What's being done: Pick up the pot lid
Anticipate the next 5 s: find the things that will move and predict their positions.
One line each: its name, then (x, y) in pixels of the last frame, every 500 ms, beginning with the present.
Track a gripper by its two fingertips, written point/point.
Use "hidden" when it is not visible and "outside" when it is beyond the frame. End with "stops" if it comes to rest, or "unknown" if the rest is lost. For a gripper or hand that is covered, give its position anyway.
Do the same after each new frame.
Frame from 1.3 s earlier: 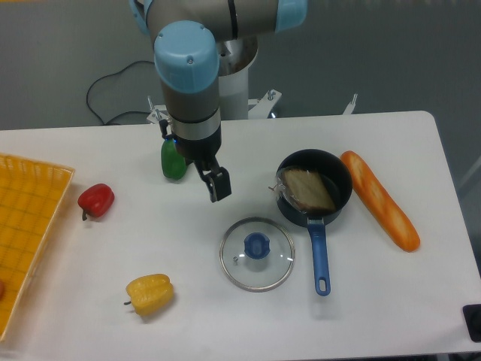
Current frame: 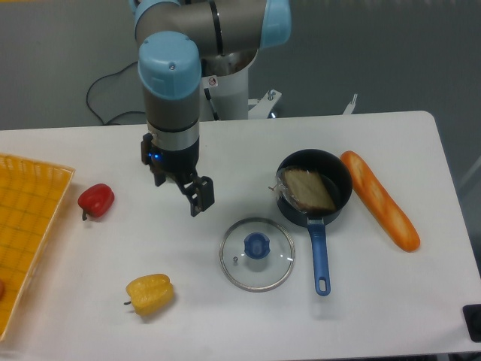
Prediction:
gripper: (195, 212)/(163, 184) (193, 219)/(157, 194) (206, 221)/(170, 198) (240, 224)/(198, 212) (262, 222)/(218, 219) (266, 233)/(224, 231) (270, 243)/(229, 243) (273, 247)/(233, 247) (278, 247)/(238, 247) stops

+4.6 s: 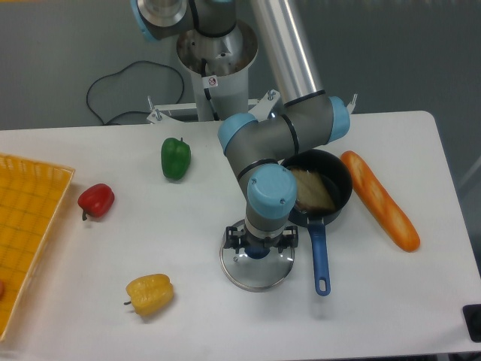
glass pot lid with blue knob: (257, 254) (257, 254) (257, 254) (257, 254) (257, 254) (252, 254) (244, 254) (223, 255) (207, 251) (198, 243) (195, 239)
gripper: (279, 249)/(239, 249) (278, 249)/(239, 250) (276, 249)/(240, 250) (271, 250)/(244, 250) (267, 251)/(247, 251) (265, 251)/(248, 250) (254, 251)/(237, 248) (233, 250)/(215, 245) (205, 252)/(189, 244) (200, 239)/(187, 227) (195, 239)/(184, 225)

